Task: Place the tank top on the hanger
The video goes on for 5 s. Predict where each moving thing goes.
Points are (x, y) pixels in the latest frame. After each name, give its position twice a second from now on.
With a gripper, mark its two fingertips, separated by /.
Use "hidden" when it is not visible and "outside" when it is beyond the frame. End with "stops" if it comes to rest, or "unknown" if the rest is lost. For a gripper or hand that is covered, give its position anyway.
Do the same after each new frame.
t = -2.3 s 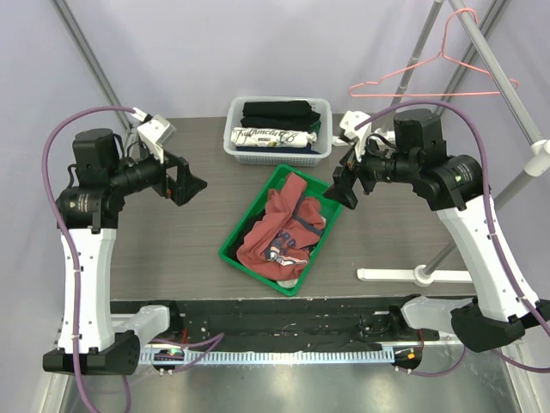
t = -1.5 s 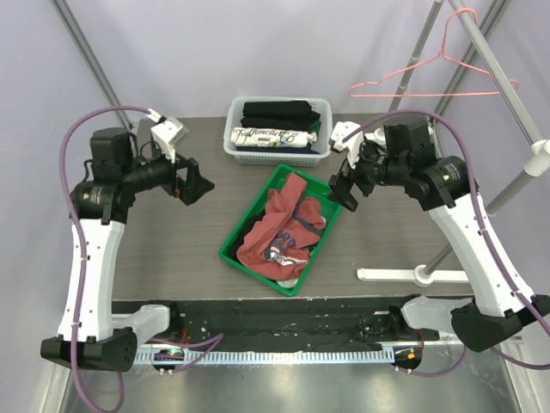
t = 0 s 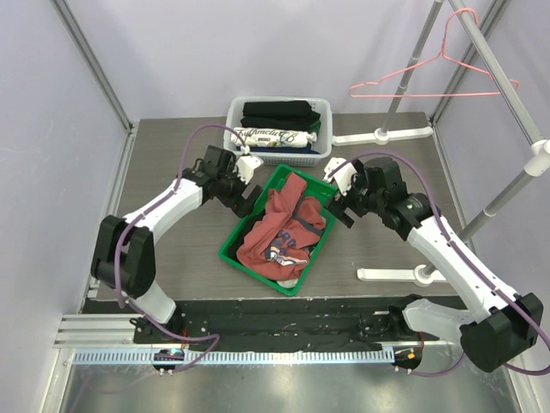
green plastic bin of clothes: (283, 230) (281, 230) (273, 235) (259, 240) (233, 233) (221, 226) (217, 222) stops
red printed tank top: (283, 231) (282, 231) (272, 236) (256, 241) (227, 234) (214, 225) (209, 221) stops
robot's left gripper: (232, 193)/(252, 211) (241, 204)/(254, 216) (246, 209)/(250, 213) (229, 217)/(233, 220) (206, 208)/(209, 211) (189, 184)/(198, 198) (185, 159)/(203, 181) (234, 179)/(244, 208) (237, 218)/(243, 245) (239, 233)/(243, 258) (241, 242)/(243, 266)
robot's right gripper: (335, 211)/(353, 184) (336, 211)/(354, 183) (336, 211)/(354, 184) (335, 211)/(353, 184) (335, 212)/(353, 184) (334, 212)/(353, 185) (333, 212)/(351, 185) (334, 205)/(354, 181) (339, 191)/(364, 170) stops

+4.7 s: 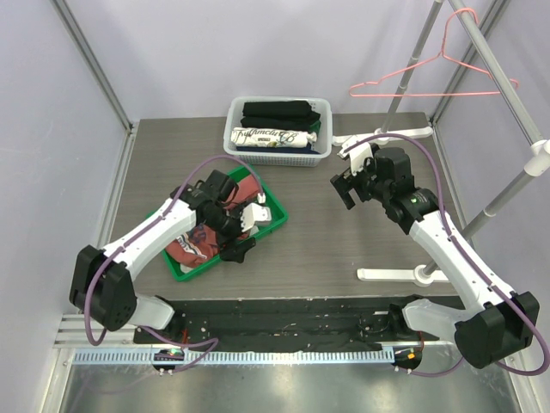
green plastic bin of clothes: (217, 222) (217, 222) (217, 222) (214, 216) (204, 211) (188, 207) (181, 194) (175, 183) (168, 171) stops
red printed tank top: (209, 221) (209, 221) (209, 221) (207, 215) (197, 209) (181, 204) (175, 188) (168, 178) (162, 167) stops
robot's left gripper: (241, 237)/(243, 261) (237, 244)/(240, 267) (232, 241)/(236, 257) (226, 247)/(228, 254) (211, 244)/(212, 248) (189, 242)/(191, 245) (181, 225)/(182, 229) (165, 203)/(166, 208) (165, 196)/(173, 216) (167, 190)/(185, 212) (156, 210)/(182, 222)

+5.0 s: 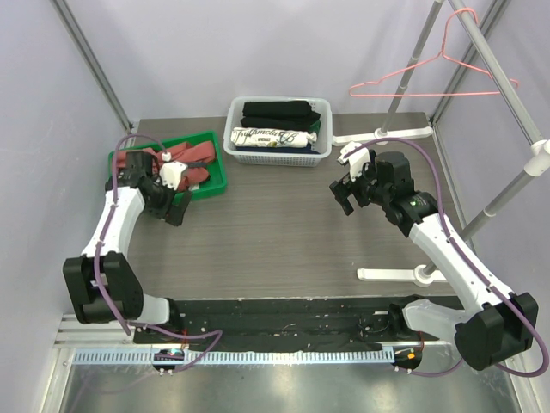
green plastic bin of clothes: (168, 171) (168, 171) (167, 167) (165, 157) (167, 150) (168, 144) stops
red printed tank top: (162, 167) (162, 167) (162, 162) (164, 153) (166, 145) (167, 140) stops
robot's left gripper: (155, 211)/(181, 222) (147, 221)/(174, 225) (143, 209)/(170, 211) (145, 194)/(172, 197) (146, 181)/(173, 185) (148, 173)/(175, 179) (147, 171)/(174, 178) (145, 162)/(173, 168) (138, 131)/(167, 137) (140, 137)/(167, 144) (149, 144)/(164, 148)

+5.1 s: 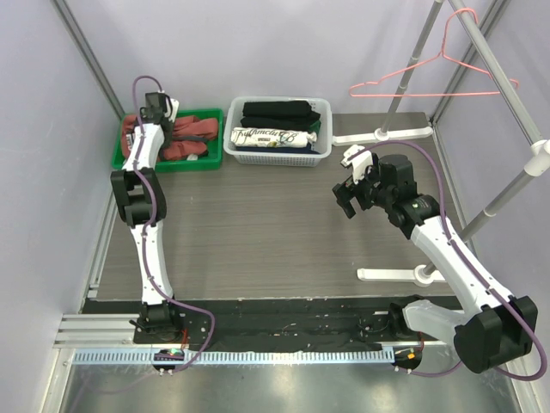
red printed tank top: (167, 137) (166, 136) (167, 127) (188, 114) (221, 134) (252, 186) (261, 208) stops
robot's left gripper: (152, 144)/(160, 147) (156, 141)/(156, 142) (148, 104)/(149, 104) (169, 80)/(170, 80) (192, 77)/(193, 77) (249, 163)/(250, 164) (240, 164)/(264, 180) (244, 184)/(263, 204) (259, 194)/(270, 221) (296, 210)/(296, 238) (303, 212)/(303, 237)
robot's right gripper: (339, 201)/(362, 180) (338, 201)/(361, 181) (338, 201)/(361, 181) (338, 201)/(361, 181) (339, 200)/(363, 180) (341, 197)/(365, 177) (341, 197)/(365, 177) (338, 200)/(361, 180) (336, 204)/(358, 186) (356, 182)/(385, 170) (361, 177)/(391, 166)

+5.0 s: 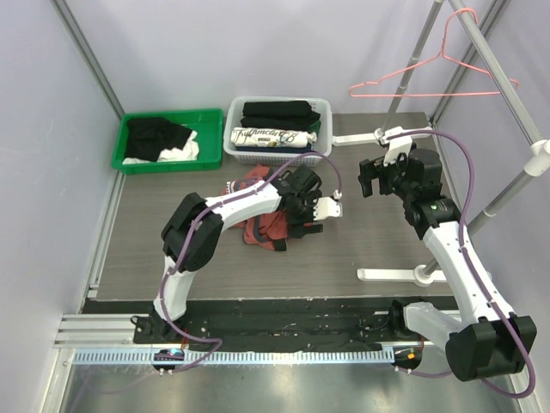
red printed tank top: (264, 208) (266, 207) (258, 197) (255, 185) (256, 185) (255, 182) (252, 176) (238, 144) (230, 158) (248, 178) (260, 196)
robot's left gripper: (302, 215)/(303, 236) (306, 206)/(306, 207) (243, 122)/(244, 122) (208, 133)/(209, 133) (204, 133)/(204, 133) (203, 134)/(204, 134) (198, 108)/(199, 108) (169, 51)/(170, 51) (168, 41)/(169, 41) (190, 68)/(191, 68) (211, 135)/(212, 135)
robot's right gripper: (361, 177)/(391, 166) (360, 177)/(390, 166) (338, 192)/(360, 174) (287, 200)/(302, 181) (274, 196)/(289, 180) (270, 189)/(273, 185) (274, 166)/(274, 165) (289, 115)/(290, 114) (321, 88)/(322, 87) (323, 72)/(324, 71) (303, 152)/(304, 152)

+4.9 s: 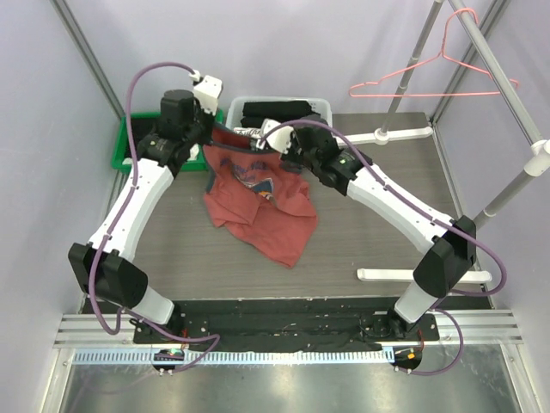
red printed tank top: (260, 195) (260, 200) (262, 203) (265, 208) (266, 213) stops
robot's left gripper: (208, 125)/(209, 125) (215, 132)/(216, 133) (221, 138)/(222, 139) (232, 148)/(233, 148) (203, 143)/(230, 156) (204, 185)/(227, 197) (211, 199)/(229, 213) (210, 209)/(225, 223) (214, 216)/(226, 228) (216, 214)/(227, 225) (214, 211)/(225, 223)
robot's right gripper: (303, 142)/(303, 142) (303, 148)/(303, 148) (316, 152)/(316, 151) (316, 151)/(316, 150) (320, 144)/(343, 124) (316, 211)/(332, 195) (315, 232)/(327, 225) (309, 235)/(318, 230) (310, 234)/(315, 231) stops

